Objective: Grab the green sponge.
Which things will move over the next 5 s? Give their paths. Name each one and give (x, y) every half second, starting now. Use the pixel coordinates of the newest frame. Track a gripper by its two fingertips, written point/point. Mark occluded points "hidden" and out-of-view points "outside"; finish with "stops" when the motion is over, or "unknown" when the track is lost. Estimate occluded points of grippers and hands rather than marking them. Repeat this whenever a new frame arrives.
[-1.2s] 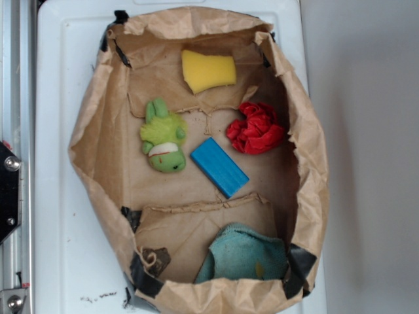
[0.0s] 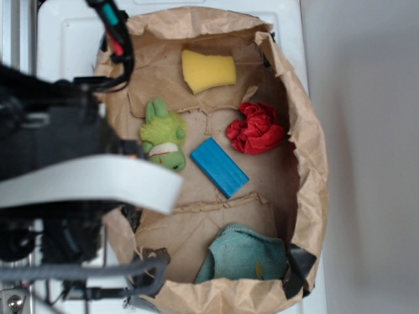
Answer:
red crumpled paper: (255, 128) (255, 128) (255, 128) (255, 128) (255, 128) (256, 127) (260, 125) (263, 123) stops
black robot gripper: (69, 190)/(69, 134) (167, 162)/(167, 101) (206, 144)/(206, 85) (212, 133)/(210, 75) (217, 122)/(214, 66) (223, 115)/(220, 60) (229, 110)/(227, 57) (236, 106)/(233, 53) (225, 105)/(223, 51) (223, 101)/(221, 48) (223, 99)/(223, 46)

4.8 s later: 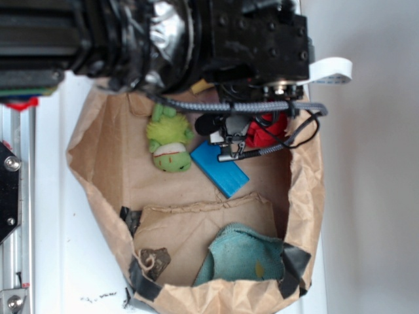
yellow-green sponge: (208, 71) (208, 71) hidden hidden hidden hidden hidden hidden hidden hidden (183, 86)
red crumpled paper: (263, 123) (263, 123) (260, 123) (260, 123) (262, 124) (263, 124) (264, 124) (269, 118) (270, 116) (266, 120) (260, 129)
black robot gripper: (224, 99)/(224, 47) (221, 98)/(222, 46) (214, 97)/(218, 46) (212, 97)/(217, 46) (215, 98)/(223, 48) (216, 98)/(225, 50) (217, 97)/(227, 54) (221, 90)/(227, 61) (221, 88)/(227, 62) (214, 95)/(219, 68) (191, 99)/(192, 72)

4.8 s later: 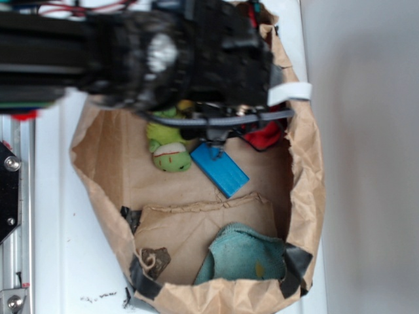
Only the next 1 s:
yellow-green sponge: (200, 89) (164, 86) (153, 97)
red crumpled paper: (262, 124) (258, 133) (259, 137)
black robot gripper: (206, 101)/(211, 75) (173, 100)/(172, 71) (163, 110)/(161, 79)

